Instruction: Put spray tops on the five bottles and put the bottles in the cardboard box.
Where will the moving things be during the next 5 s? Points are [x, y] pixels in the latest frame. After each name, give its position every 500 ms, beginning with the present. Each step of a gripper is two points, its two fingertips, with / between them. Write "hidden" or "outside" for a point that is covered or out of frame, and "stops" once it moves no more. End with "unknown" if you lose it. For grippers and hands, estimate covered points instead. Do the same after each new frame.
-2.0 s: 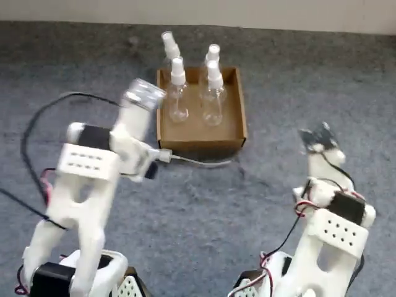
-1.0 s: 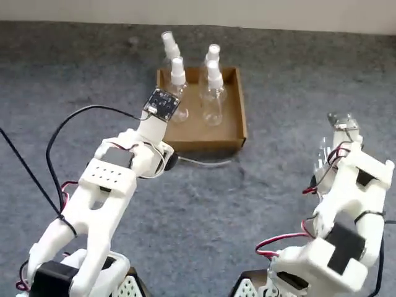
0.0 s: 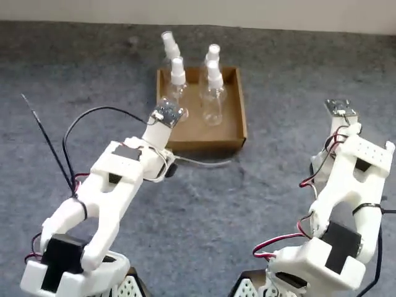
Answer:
white spray top with tube: [177, 158] [177, 158] [177, 155] [167, 169] [151, 197] [136, 188] [136, 188] [136, 189] [139, 196] [143, 187] [139, 186]
left gripper: [154, 157]/[173, 171] [153, 152]/[173, 160] [154, 154]/[176, 158] [148, 168]/[164, 178] [134, 187]/[144, 205] [110, 177]/[122, 194] [90, 183]/[124, 169] [101, 191]/[131, 183] [128, 182]/[145, 188] [131, 169]/[151, 172] [132, 164]/[152, 166]

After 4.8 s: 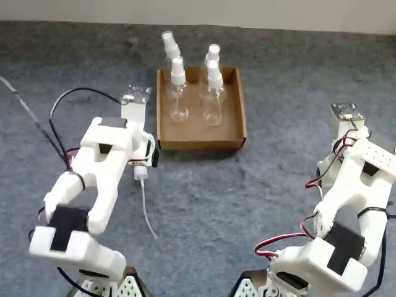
white spray top with tube: [143, 187] [132, 186] [131, 194] [130, 199] [130, 199] [130, 199] [118, 172] [99, 149] [102, 146] [112, 147] [104, 143]
clear plastic bottle: hidden hidden hidden hidden hidden hidden [238, 166] [199, 192] [176, 207] stops
left gripper: [132, 165]/[155, 166] [132, 163]/[147, 166] [130, 170]/[145, 172] [129, 174]/[144, 176] [129, 174]/[144, 176] [129, 174]/[145, 176] [115, 141]/[132, 142] [79, 128]/[101, 123] [75, 129]/[97, 121] [88, 128]/[108, 121] [77, 127]/[100, 119]
right gripper: [317, 175]/[343, 174] [317, 175]/[343, 174] [314, 167]/[340, 169] [316, 163]/[340, 168] [316, 161]/[336, 167] [304, 140]/[327, 145] [239, 162]/[264, 153] [175, 185]/[201, 170] [152, 197]/[176, 183] stops

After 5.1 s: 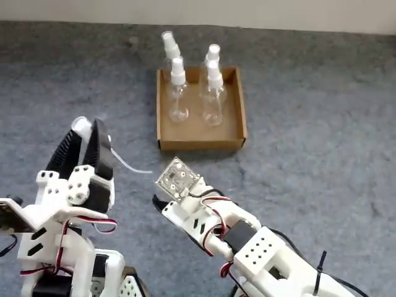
white spray top with tube: [102, 142] [121, 147] [142, 153] [163, 159] [175, 163] [172, 165] [169, 167] [167, 169] [167, 169] [174, 166] [177, 151]
clear plastic bottle: [178, 205] [178, 205] [183, 194] [188, 182] [189, 177] [185, 182] [182, 186] [179, 190] [179, 190] [182, 188] [182, 175]
left gripper: [74, 127]/[97, 119] [98, 129]/[118, 122] [119, 133]/[141, 130] [141, 138]/[163, 138] [148, 138]/[172, 140] [134, 131]/[158, 133] [119, 124]/[145, 126] [114, 120]/[141, 122] [124, 122]/[150, 125] [138, 128]/[160, 132] [147, 134]/[170, 143]
right gripper: [153, 195]/[178, 181] [153, 195]/[178, 181] [159, 183]/[180, 168] [164, 171]/[183, 155] [166, 165]/[184, 149] [162, 171]/[180, 153] [158, 176]/[176, 157] [155, 179]/[174, 159] [155, 180]/[173, 160] [161, 174]/[181, 155] [163, 159]/[185, 143]

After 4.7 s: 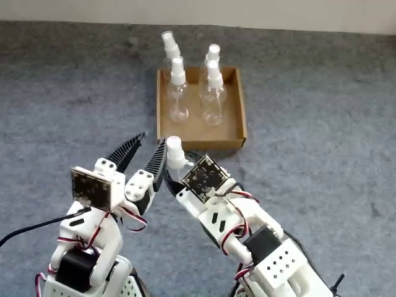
white spray top with tube: [178, 164] [177, 143] [175, 122] [176, 107] [185, 112] [192, 109] [200, 105] [200, 106] stops
clear plastic bottle: [184, 186] [181, 168] [178, 150] [178, 138] [187, 143] [191, 134] [196, 125] [196, 123] [198, 125] stops
left gripper: [145, 132]/[165, 137] [149, 136]/[173, 146] [154, 140]/[181, 156] [158, 144]/[190, 166] [159, 147]/[194, 171] [140, 141]/[163, 155] [122, 135]/[133, 140] [118, 133]/[125, 135] stops
right gripper: [165, 170]/[186, 152] [162, 152]/[185, 137] [159, 134]/[185, 121] [158, 122]/[186, 111] [167, 126]/[195, 116] [175, 114]/[201, 106] [182, 102]/[207, 96] [181, 102]/[206, 95] [182, 108]/[206, 100] [180, 113]/[206, 104] [179, 115]/[208, 104]

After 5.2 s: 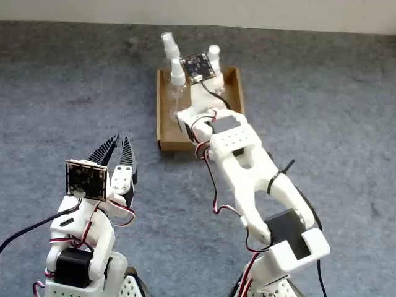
clear bottle with white sprayer: [215, 96] [218, 98] [222, 97] [226, 93] [220, 104] [222, 100] hidden [221, 100] stops
left gripper: [118, 133]/[126, 135] [118, 133]/[126, 135] [118, 133]/[126, 135] [118, 133]/[126, 135] [119, 133]/[126, 135] [119, 133]/[126, 135] [119, 133]/[126, 135] [119, 133]/[126, 135] [87, 155]/[96, 156] [83, 162]/[92, 164] [90, 201]/[98, 203]
right gripper: [179, 116]/[209, 104] [180, 121]/[215, 103] [180, 120]/[219, 102] [179, 119]/[222, 101] [170, 123]/[213, 104] [173, 118]/[216, 100] [188, 127]/[231, 110] [236, 171]/[267, 163] [247, 215]/[264, 210] [257, 208]/[267, 203] [265, 206]/[273, 203]

